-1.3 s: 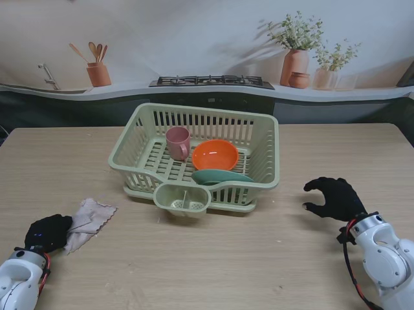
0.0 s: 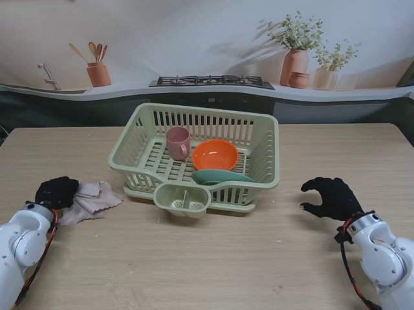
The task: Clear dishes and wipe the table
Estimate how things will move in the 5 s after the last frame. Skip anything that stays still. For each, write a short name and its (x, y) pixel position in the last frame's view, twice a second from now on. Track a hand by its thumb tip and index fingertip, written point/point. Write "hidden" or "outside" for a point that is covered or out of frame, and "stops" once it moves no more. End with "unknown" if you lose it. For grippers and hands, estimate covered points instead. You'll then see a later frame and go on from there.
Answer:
pale pink cloth: (88, 202) (76, 218) (83, 211) (95, 194) (96, 188) stops
left black-gloved robot hand: (74, 193)/(76, 185) (57, 220)/(59, 212) (64, 214)/(66, 207) (78, 190)/(81, 183) (82, 183)/(84, 174) (79, 180)/(82, 165) (76, 185)/(79, 168) (77, 199)/(79, 185) (93, 208)/(93, 197) (106, 212)/(107, 201) (111, 216)/(113, 204)
right black-gloved robot hand: (300, 205)/(302, 190) (301, 205)/(303, 189) (302, 205)/(304, 190) (302, 206)/(304, 190) (303, 206)/(305, 190) (303, 206)/(305, 190) (302, 207)/(304, 190) (299, 208)/(301, 192) (295, 217)/(296, 199) (286, 229)/(289, 207) (280, 238)/(284, 213)

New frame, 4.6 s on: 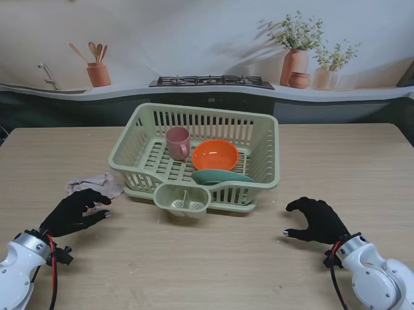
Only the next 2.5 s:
right black-gloved robot hand: (283, 232)/(287, 209) (279, 240)/(283, 214) (277, 243)/(281, 217) stops

